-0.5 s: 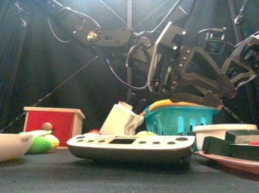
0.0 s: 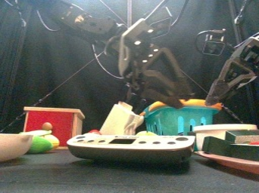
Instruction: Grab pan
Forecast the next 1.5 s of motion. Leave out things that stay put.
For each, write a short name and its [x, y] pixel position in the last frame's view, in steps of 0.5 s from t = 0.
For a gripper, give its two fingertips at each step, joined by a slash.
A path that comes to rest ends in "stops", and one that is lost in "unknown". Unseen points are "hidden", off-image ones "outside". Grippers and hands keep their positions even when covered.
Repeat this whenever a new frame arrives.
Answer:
left gripper: [181, 107]/[191, 98] [82, 118]/[88, 116] [41, 122]/[48, 124] [1, 126]/[8, 132]

